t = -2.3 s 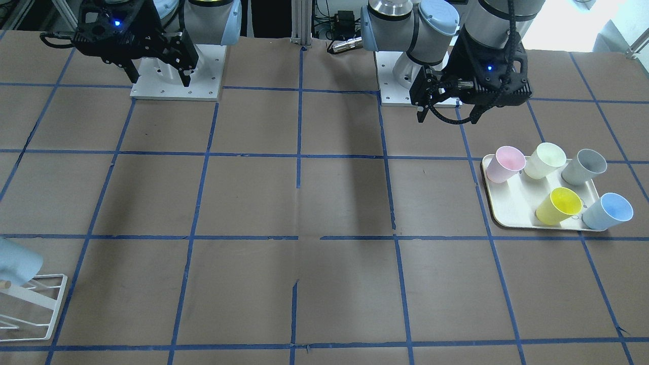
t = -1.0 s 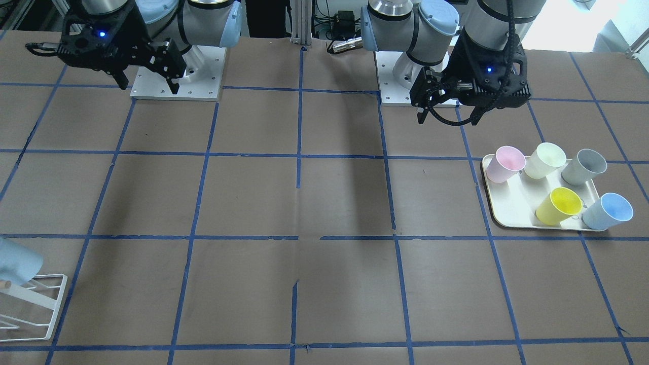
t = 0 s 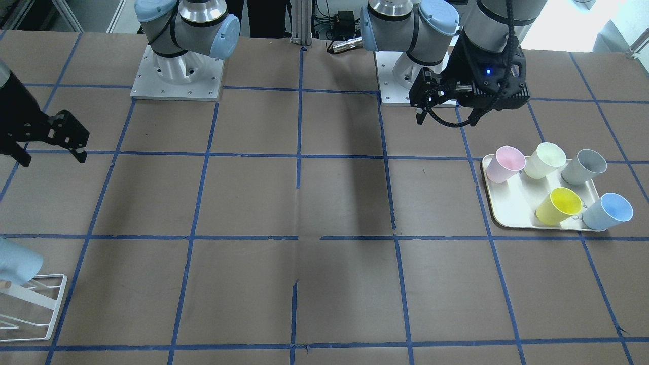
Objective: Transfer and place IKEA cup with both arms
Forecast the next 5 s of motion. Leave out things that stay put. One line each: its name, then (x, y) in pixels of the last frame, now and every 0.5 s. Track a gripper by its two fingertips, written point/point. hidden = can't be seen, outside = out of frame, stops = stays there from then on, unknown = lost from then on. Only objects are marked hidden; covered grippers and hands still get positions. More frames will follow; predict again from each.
light blue cup: (14, 261) (14, 261) (14, 261) (14, 261) (14, 261) (14, 261) (15, 261) (14, 258) (9, 244) (4, 230) (8, 215)
robot's right gripper: (86, 155)/(35, 158) (46, 180)/outside (28, 205)/outside (17, 227)/outside (20, 236)/outside (26, 239)/outside (26, 241)/outside (20, 244)/outside (8, 243)/outside outside outside

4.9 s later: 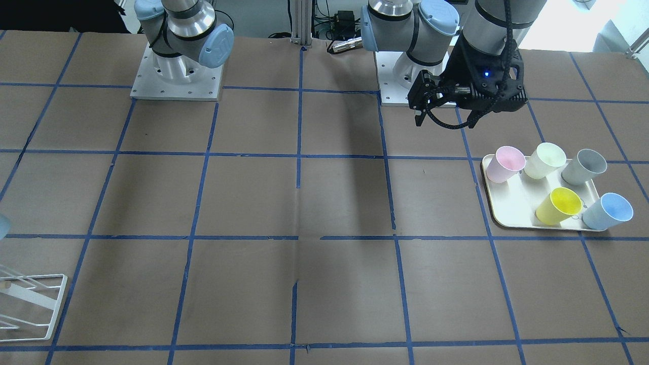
light blue cup: (0, 218) (55, 198) (113, 177) (203, 148) (281, 122) (298, 114) (316, 105) (331, 97) (335, 94) (334, 91) (332, 88)
robot's left gripper: (466, 126)/(419, 124) (454, 126)/(409, 122) (416, 114)/(383, 100) (393, 98)/(376, 73) (377, 103)/(372, 78) (368, 117)/(371, 96) (359, 124)/(362, 103) (350, 121)/(351, 98) (347, 116)/(347, 97) (343, 109)/(343, 95) (341, 101)/(341, 99)
robot's right gripper: outside outside (119, 160)/(89, 171) (235, 131)/(211, 144) (282, 96)/(269, 114) (292, 96)/(288, 111) (308, 89)/(303, 104) (322, 76)/(316, 93) (326, 74)/(319, 91) stops

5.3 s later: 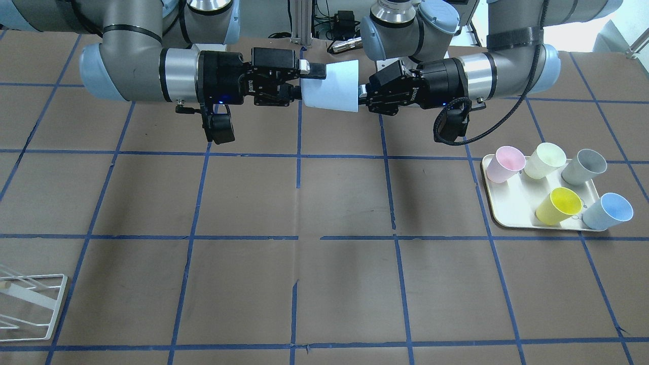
light blue cup: (331, 86) (331, 85) (355, 96) (392, 114) (434, 140) (478, 170) (522, 199) (522, 200) (520, 201) stops
robot's left gripper: (341, 100)/(341, 98) (342, 99)/(342, 98) (353, 96)/(353, 95) (400, 117)/(399, 116) (465, 153)/(464, 153) (522, 190)/(521, 190) (540, 204)/(538, 204) (538, 205)/(537, 205) (536, 205)/(535, 204) stops
robot's right gripper: (327, 72)/(320, 89) (316, 74)/(310, 94) (263, 105)/(260, 121) (233, 110)/(214, 117) (191, 96)/(155, 94) (178, 105)/(134, 98) (178, 114)/(134, 108) (193, 109)/(148, 104) (190, 107)/(144, 102) (186, 108)/(140, 104) (183, 108)/(137, 105)

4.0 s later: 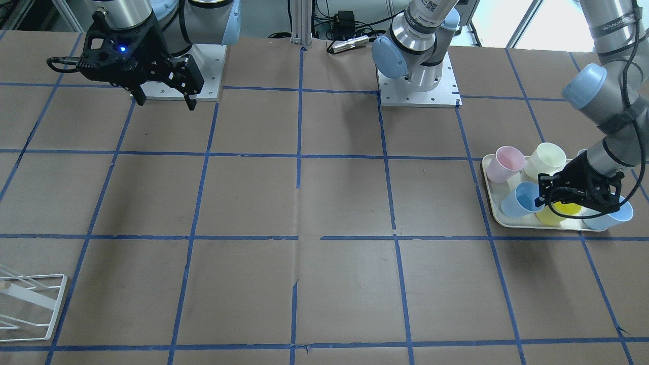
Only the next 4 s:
robot's left gripper: (536, 205)/(535, 204) (534, 205)/(532, 204) (532, 205)/(530, 204) (531, 205)/(530, 205) (534, 206)/(525, 203) (538, 205)/(523, 200) (530, 196)/(509, 192) (486, 161)/(439, 159) (467, 130)/(416, 129)

